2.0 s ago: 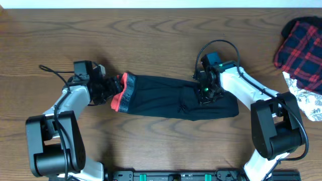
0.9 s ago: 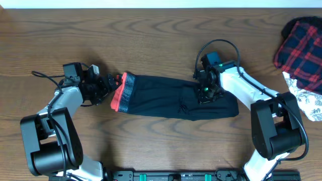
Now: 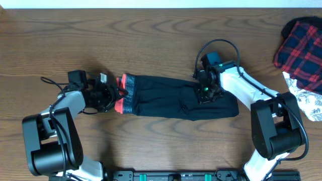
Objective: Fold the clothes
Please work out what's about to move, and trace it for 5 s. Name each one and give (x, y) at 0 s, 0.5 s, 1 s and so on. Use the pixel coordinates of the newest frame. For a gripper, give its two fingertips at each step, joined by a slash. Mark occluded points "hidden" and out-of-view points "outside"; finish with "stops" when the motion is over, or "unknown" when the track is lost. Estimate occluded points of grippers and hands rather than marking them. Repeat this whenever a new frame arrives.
dark leggings with pink waistband: (174, 98) (174, 98) (174, 98) (175, 98) (175, 97) (171, 96) (154, 91) (139, 87) (123, 81) (111, 79) (112, 80)
robot's left gripper: (119, 100)/(127, 94) (121, 95)/(131, 87) (122, 97)/(128, 87) (124, 98)/(128, 91) (127, 96)/(127, 95) (119, 90)/(119, 90) (104, 85)/(105, 85) (90, 85)/(91, 85) (73, 76)/(74, 76) (60, 74)/(60, 74) (65, 71)/(66, 71)
robot's right gripper: (199, 102)/(199, 102) (199, 102)/(200, 102) (200, 103)/(200, 103) (200, 103)/(200, 103) (200, 103)/(200, 103) (200, 103)/(200, 103) (200, 95)/(200, 95) (222, 81)/(223, 81) (235, 81)/(235, 81) stops

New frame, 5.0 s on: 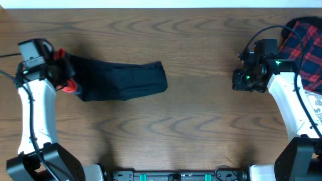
dark leggings with pink waistband: (112, 80) (120, 80) (127, 77) (134, 75) (136, 73) (137, 75) (135, 78) (135, 78) (135, 78) (135, 79) (133, 80)
robot's left gripper: (65, 71)/(66, 71) (95, 65)/(96, 65) (112, 62)/(112, 62) (126, 61)/(127, 61) (142, 64)/(143, 64) (141, 64)/(155, 67) (140, 64)/(152, 65) (119, 64)/(120, 63) (111, 68)/(111, 67) (118, 78)/(118, 78) (115, 91)/(116, 90)
robot's right gripper: (235, 84)/(235, 84) (235, 84)/(235, 84) (235, 84)/(235, 84) (235, 84)/(235, 84) (234, 85)/(234, 85) (234, 85)/(234, 85) (233, 85)/(233, 85) (183, 70)/(183, 70) (152, 76)/(152, 76) (150, 86)/(150, 86) (151, 88)/(151, 88)

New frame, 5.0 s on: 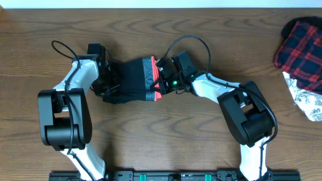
dark leggings with pink waistband: (133, 80) (132, 80) (132, 80) (132, 81) (132, 81) (132, 81) (132, 81) (132, 81) (130, 81) (127, 81) (118, 81)
robot's left gripper: (115, 91)/(116, 90) (110, 87)/(118, 84) (103, 87)/(104, 87) (108, 100)/(109, 100) (106, 98)/(109, 96) (99, 78)/(105, 77) (116, 75)/(122, 75) (93, 84)/(100, 82) (84, 86)/(91, 83) stops
robot's right gripper: (151, 88)/(151, 88) (151, 88)/(151, 88) (151, 89)/(151, 89) (151, 89)/(151, 89) (151, 89)/(152, 89) (156, 89)/(158, 88) (170, 90)/(180, 86) (162, 88)/(176, 82) (155, 87)/(167, 82) (148, 88)/(152, 87) (138, 86)/(142, 85)

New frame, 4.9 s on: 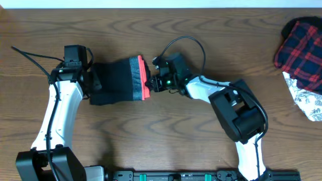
dark leggings with pink waistband: (120, 81) (113, 82) (113, 82) (113, 82) (113, 82) (111, 79) stops
robot's left gripper: (84, 88)/(92, 85) (96, 89)/(103, 86) (107, 98)/(113, 92) (116, 106)/(120, 99) (114, 103)/(119, 94) (99, 92)/(103, 83) (103, 92)/(106, 83) (106, 103)/(109, 91) (99, 94)/(105, 85) (124, 75)/(125, 75) (134, 76)/(135, 76)
robot's right gripper: (144, 84)/(145, 84) (133, 88)/(145, 85) (157, 75)/(169, 75) (168, 77)/(181, 70) (171, 79)/(185, 71) (172, 82)/(186, 75) (172, 82)/(186, 75) (172, 82)/(186, 75) (172, 82)/(185, 75) (182, 78)/(191, 75) (201, 71)/(211, 69)

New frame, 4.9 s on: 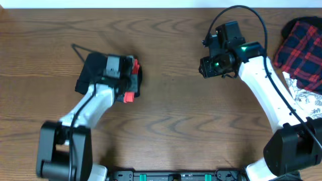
dark leggings with pink waistband: (110, 77) (110, 77) (96, 81) (79, 84) (74, 85) (74, 85) (72, 83) (65, 77) (58, 71) (55, 68) (53, 67)
robot's left gripper: (134, 79)/(134, 79) (135, 79)/(136, 79) (122, 86)/(123, 86) (99, 83)/(100, 82) (75, 79)/(86, 71) (68, 119)/(72, 104) (63, 109)/(66, 95) (64, 95)/(64, 94) (51, 74)/(51, 74) (44, 71)/(44, 71) (28, 72)/(46, 60)

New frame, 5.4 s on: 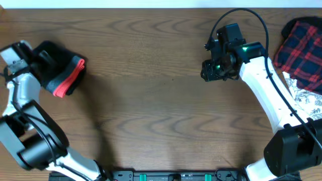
dark leggings with pink waistband: (52, 67) (52, 67) (52, 67) (49, 67) (41, 73) (38, 77) (38, 77) (38, 77) (39, 76) (42, 73) (52, 69)
robot's left gripper: (37, 65)/(50, 57) (74, 31)/(74, 31) (78, 51)/(78, 51) (76, 72)/(77, 72) (67, 88)/(68, 88) (62, 92)/(62, 92) (42, 64)/(44, 62) (33, 64)/(33, 63) (36, 75)/(36, 75) (47, 66)/(48, 66) (54, 63)/(59, 60)

